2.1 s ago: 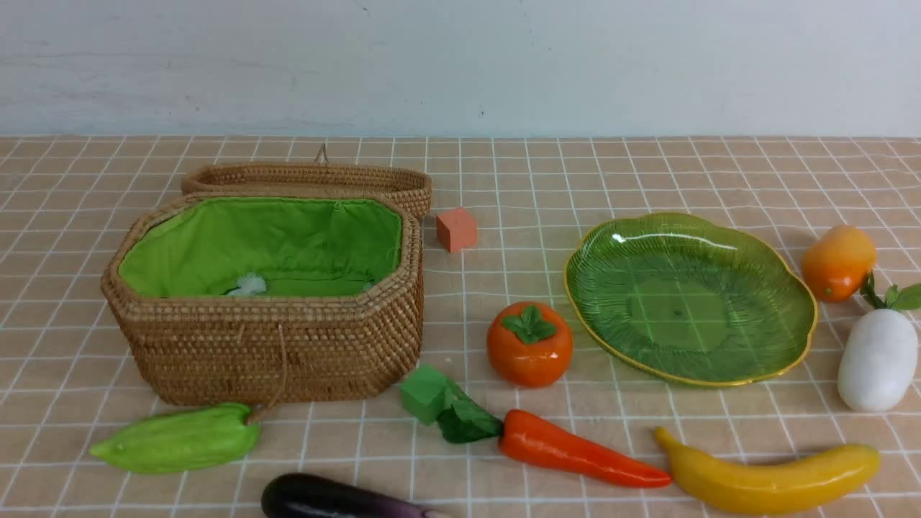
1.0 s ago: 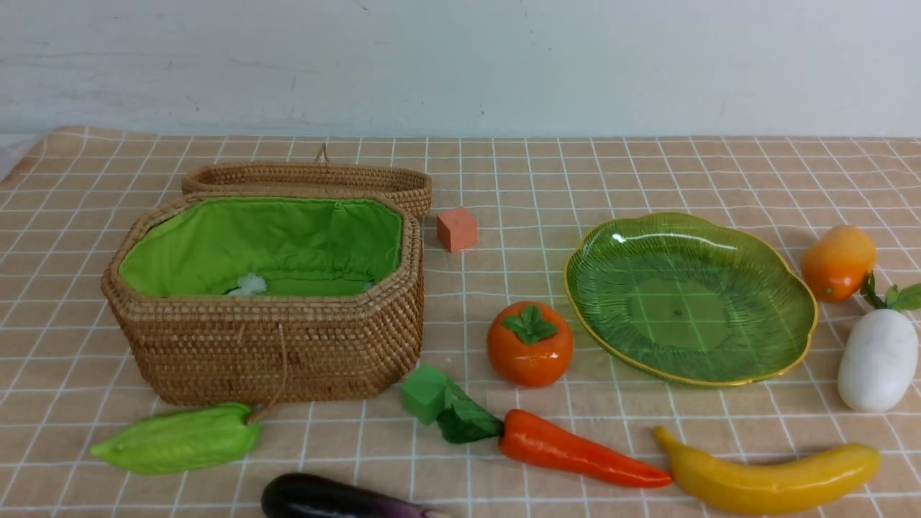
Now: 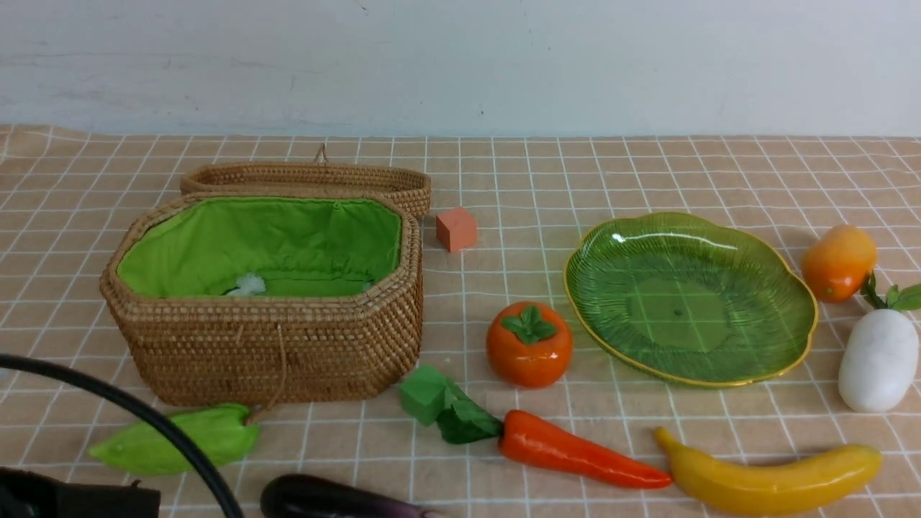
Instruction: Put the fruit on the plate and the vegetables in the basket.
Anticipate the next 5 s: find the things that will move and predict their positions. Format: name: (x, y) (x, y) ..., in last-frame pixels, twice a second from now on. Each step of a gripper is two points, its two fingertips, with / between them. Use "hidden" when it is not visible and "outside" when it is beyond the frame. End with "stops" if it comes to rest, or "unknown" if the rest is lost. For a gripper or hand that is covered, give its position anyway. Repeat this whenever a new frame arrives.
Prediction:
green gourd: (178, 440) (178, 440) (178, 440) (178, 440) (179, 441) (177, 449) (157, 475) (172, 367) (223, 202) (282, 269) hidden
robot's left gripper: (146, 512)/(146, 512) (126, 492)/(126, 492) (127, 457)/(127, 457) (144, 453)/(154, 484) (161, 402)/(170, 470) (173, 434)/(171, 493) (164, 457)/(165, 510) (86, 275)/(102, 339) (196, 195)/(217, 242) (218, 209)/(260, 248) outside

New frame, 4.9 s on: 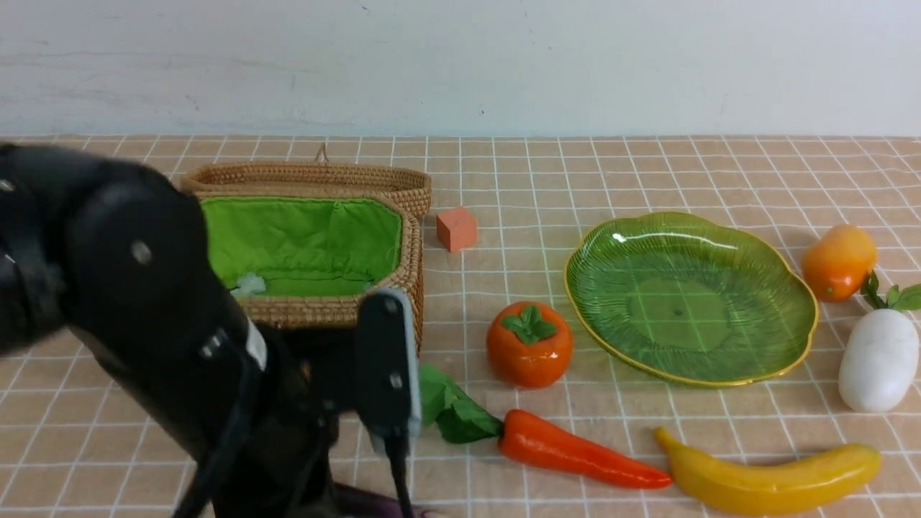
purple eggplant: (350, 504) (339, 430) (329, 357) (287, 294) (237, 235) (267, 272) (285, 295) stops
orange carrot with leaves: (555, 445) (555, 445) (555, 445) (555, 445) (555, 445) (555, 445) (553, 446) (547, 450) (511, 413) (462, 319) (314, 232)
robot's left gripper: (322, 504)/(322, 505) (371, 494)/outside (365, 427)/(370, 475) (262, 203)/(271, 246) (265, 220)/(272, 261) (253, 234)/(292, 300) (551, 447)/(554, 455) (583, 445)/(577, 497) (604, 408)/(606, 447) (510, 313)/(515, 352) (339, 206)/(350, 242)

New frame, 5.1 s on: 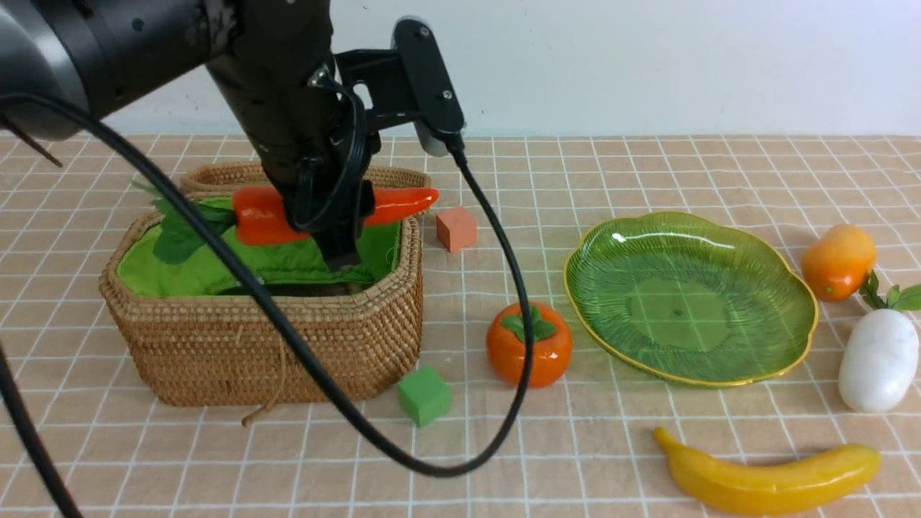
orange carrot with leaves: (285, 214) (263, 242) (293, 277) (292, 285) stops
orange persimmon: (530, 344) (530, 344) (530, 344) (529, 344) (524, 340) (519, 328) (661, 288) (692, 296) (721, 341) (701, 338) (704, 338)
robot's left gripper: (336, 198)/(345, 233) (301, 228)/(310, 257) (296, 210)/(325, 260) (556, 349)/(561, 364) (526, 308)/(542, 374) (512, 300)/(529, 352) (683, 234)/(719, 285) (694, 271)/(731, 326) (635, 235)/(675, 263) (439, 264)/(439, 264) outside
robot's right gripper: outside outside outside outside outside outside outside outside outside (903, 432)/outside (790, 508)/(797, 461)

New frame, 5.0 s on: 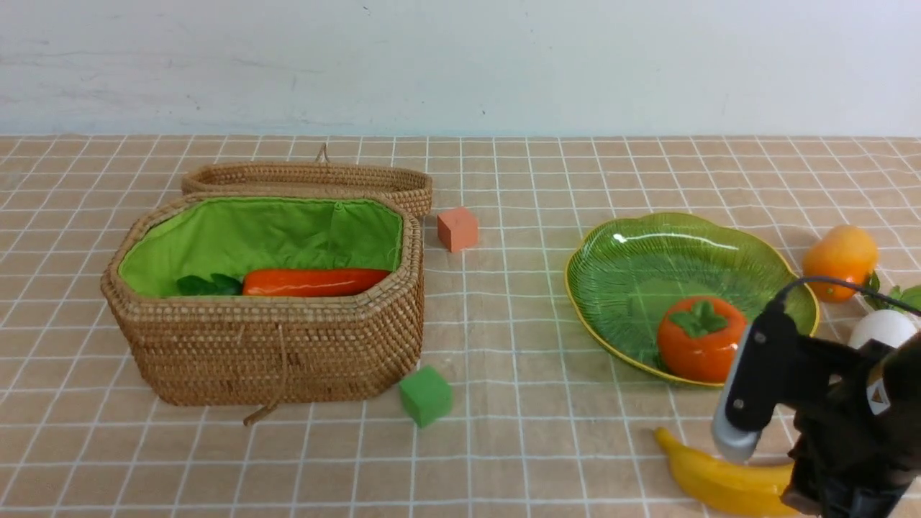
yellow banana: (767, 479) (767, 480) (754, 453) (649, 247) (650, 262) (656, 278) stops
white radish with leaves: (879, 353) hidden hidden (879, 353) (879, 353) (880, 353) (892, 366) (799, 355) (460, 254) (279, 198) (292, 201)
robot's left gripper: outside outside outside outside (158, 517)/(158, 517) (158, 513)/(158, 513) (158, 512)/(158, 512) (150, 482)/(150, 482) (23, 325)/(23, 325) stops
robot's right gripper: (795, 504)/(804, 462) outside/(765, 464) (710, 492)/(718, 453) (616, 223)/(646, 234) (638, 222)/(694, 241) (885, 316)/outside (848, 355)/(914, 380) (871, 332)/outside (313, 174)/(353, 134) (247, 214)/(281, 171) (262, 227)/(293, 183)

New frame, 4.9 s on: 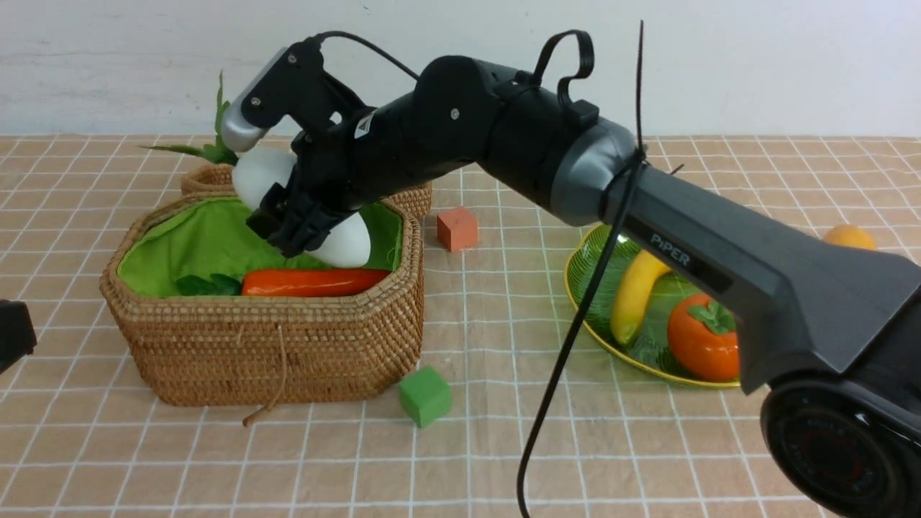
white radish with leaves: (289, 200) (307, 210) (303, 245) (299, 273) stops
orange mango: (839, 263) (839, 263) (839, 263) (839, 263) (844, 266) (868, 261) (866, 201) (826, 234) (787, 267) (755, 294) (755, 294)
robot's left gripper: (18, 322)/(18, 322) (19, 319)/(20, 319) (114, 308)/(114, 308) (132, 323)/(132, 323) (141, 327)/(141, 327) (203, 342)/(203, 342) (205, 333)/(205, 333) (195, 328)/(196, 328) (55, 435)/(55, 435) outside outside
robot's right gripper: (261, 225)/(292, 181) (277, 234)/(307, 185) (564, 80)/(589, 59) (889, 216)/outside (819, 249)/(875, 277) (852, 255)/(911, 272) (787, 232)/(850, 235) (767, 260)/(840, 262) outside outside outside

